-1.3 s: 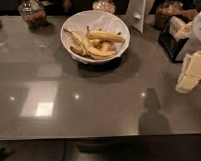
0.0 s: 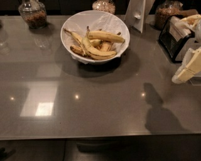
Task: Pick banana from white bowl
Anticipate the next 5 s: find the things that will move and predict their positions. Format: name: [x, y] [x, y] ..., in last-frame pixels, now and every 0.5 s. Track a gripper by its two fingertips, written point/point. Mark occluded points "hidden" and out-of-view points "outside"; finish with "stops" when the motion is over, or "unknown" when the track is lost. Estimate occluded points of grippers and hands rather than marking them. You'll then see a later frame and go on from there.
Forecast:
robot gripper: [174, 80]/[176, 25] [156, 68]/[156, 16] [139, 56]/[137, 7] [127, 48]/[124, 1] [125, 49]/[123, 3] [121, 49]/[121, 7] [117, 49]/[118, 13] [112, 49]/[114, 19] [108, 47]/[110, 27] [107, 45]/[109, 30] [108, 42]/[109, 30]

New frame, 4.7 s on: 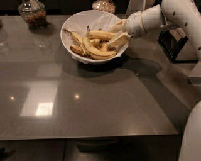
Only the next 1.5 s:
yellow banana: [106, 36] [106, 35] [107, 34] [110, 31]
robot gripper: [107, 45]/[108, 31] [108, 40]/[110, 30] [109, 39]/[111, 29] [112, 36]/[114, 26]

